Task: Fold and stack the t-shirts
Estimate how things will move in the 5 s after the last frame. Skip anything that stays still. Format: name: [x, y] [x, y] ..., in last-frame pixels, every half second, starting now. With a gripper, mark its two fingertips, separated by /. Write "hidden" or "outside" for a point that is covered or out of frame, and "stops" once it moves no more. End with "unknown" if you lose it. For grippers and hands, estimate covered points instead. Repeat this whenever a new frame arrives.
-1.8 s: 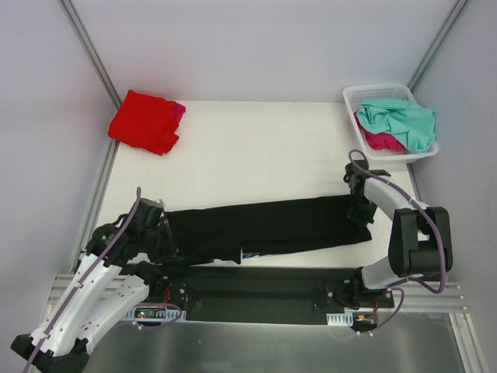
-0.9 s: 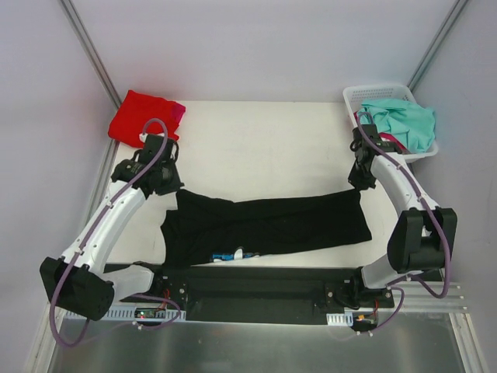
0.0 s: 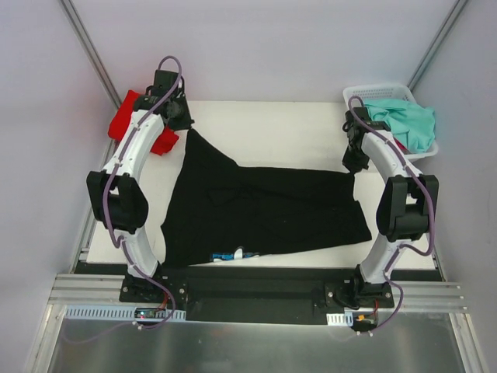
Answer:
black t-shirt: [250, 207] [251, 208] [254, 211] [257, 212] [261, 208] [264, 203] [266, 204] [268, 210] [272, 215] [273, 218] [273, 222]
robot's left gripper: [189, 126]/[190, 126] [188, 134]/[189, 133] [186, 157]/[187, 157] [194, 153]/[195, 153] [194, 134]/[195, 134] [184, 136]/[185, 136] [181, 146]/[182, 146] [175, 157]/[177, 156] [179, 172]/[181, 171] [180, 179]/[181, 179] [184, 194]/[185, 194]
robot's right gripper: [355, 172]/[355, 172] [354, 174]/[354, 174] [359, 183]/[359, 183] [355, 160]/[355, 160] [357, 145]/[357, 145] [367, 150]/[367, 150] [372, 158]/[372, 158] [378, 173]/[378, 173] [382, 177]/[382, 177] [380, 190]/[380, 190] [378, 200]/[378, 200]

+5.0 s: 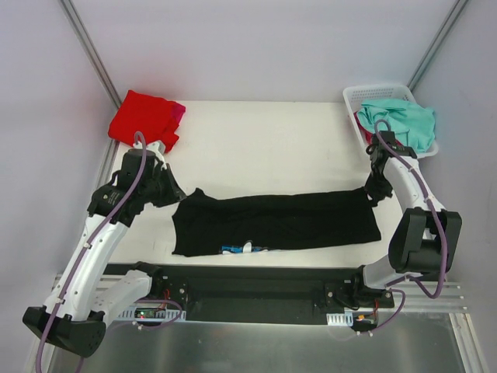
robot's left gripper: [184, 194]/[185, 194] [184, 215]/[185, 215] [183, 226]/[187, 224] [179, 228]/[191, 223] [181, 217]/[193, 211] [181, 214]/[195, 208] [157, 200]/[167, 189] [158, 202]/[166, 191] [153, 205]/[161, 193] [154, 202]/[161, 192] [154, 198]/[161, 188]
robot's right gripper: [378, 200]/[378, 200] [375, 218]/[375, 218] [373, 220]/[373, 220] [373, 219]/[374, 220] [349, 191]/[358, 194] [298, 190]/[307, 190] [239, 204]/[245, 200] [230, 230]/[235, 225] [222, 218]/[227, 212] [227, 214]/[232, 209] [224, 218]/[229, 213]

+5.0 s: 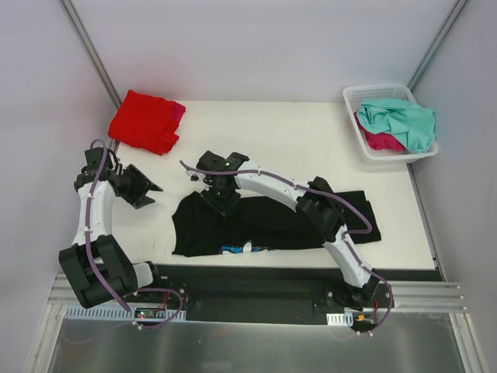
robot's left gripper: [154, 198]/[161, 188] [155, 198]/[162, 188] [156, 197]/[163, 188] [157, 196]/[163, 186] [157, 196]/[163, 186] [158, 195]/[164, 186] [186, 181]/[191, 176] [197, 182]/[202, 178] [186, 197]/[192, 194] [186, 196]/[191, 193] [194, 192]/[199, 189]
robot's right gripper: [224, 218]/[229, 213] [226, 218]/[227, 217] [234, 225]/[234, 224] [233, 236]/[233, 236] [246, 254]/[248, 252] [244, 247]/[247, 242] [267, 204]/[271, 202] [291, 180]/[296, 180] [293, 184]/[297, 184] [294, 183]/[298, 182] [305, 181]/[310, 181]

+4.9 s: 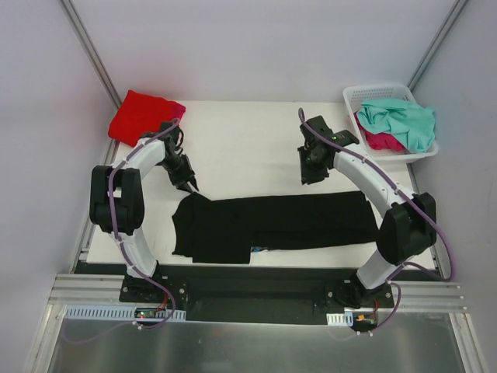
black t-shirt: [271, 225] [271, 225] [271, 225] [271, 225] [271, 225] [271, 225] [271, 224] [271, 223] [273, 221] [275, 219] [276, 216]
robot's right gripper: [304, 182]/[308, 182] [307, 180]/[311, 180] [331, 178]/[336, 179] [346, 185]/[351, 188] [367, 187]/[372, 191] [365, 188]/[369, 192] [364, 190]/[365, 191] [366, 192]/[366, 192] [369, 188]/[369, 188] [372, 188]/[372, 188] [375, 188]/[375, 188]

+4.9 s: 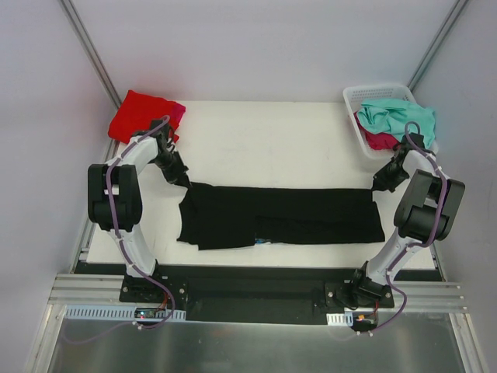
black t-shirt: [276, 216] [277, 214] [270, 211] [269, 211] [269, 211] [269, 211] [269, 210] [270, 209] [273, 199] [273, 195] [273, 194]
robot's left gripper: [190, 186]/[191, 185] [191, 185]/[192, 184] [186, 177]/[187, 176] [184, 171]/[191, 166] [219, 201]/[228, 196] [218, 224]/[228, 219] [206, 218]/[215, 212] [208, 203]/[216, 198] [214, 171]/[222, 166] [217, 158]/[224, 153] [216, 158]/[224, 153]
robot's right gripper: [374, 189]/[374, 189] [376, 189]/[376, 189] [374, 181]/[379, 186] [354, 158]/[361, 163] [311, 184]/[319, 187] [310, 195]/[317, 197] [316, 202]/[322, 205] [323, 212]/[328, 214] [315, 223]/[320, 225] [318, 227]/[323, 228] [330, 221]/[334, 223]

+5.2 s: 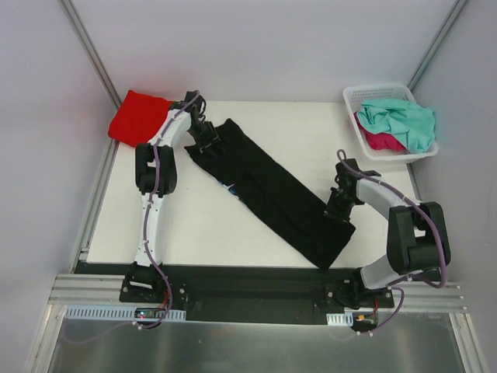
black t-shirt: [273, 194] [270, 193] [268, 193] [268, 193] [261, 199] [254, 202] stops
robot's left gripper: [216, 156]/[223, 151] [217, 152]/[224, 147] [203, 142]/[212, 138] [195, 177]/[205, 174] [186, 181]/[196, 178] [183, 182]/[194, 179] [175, 184]/[186, 180] [230, 214]/[240, 213] [265, 234]/[275, 234] [271, 255]/[281, 256] [265, 262]/[275, 262]
robot's right gripper: [323, 223]/[326, 225] [273, 251]/[277, 252] [277, 237]/[282, 237] [312, 223]/[316, 224] [298, 240]/[302, 241] [237, 260]/[241, 260] [256, 208]/[264, 205] [283, 168]/[291, 166] [277, 171]/[283, 169] [258, 169]/[264, 168] [239, 164]/[245, 166]

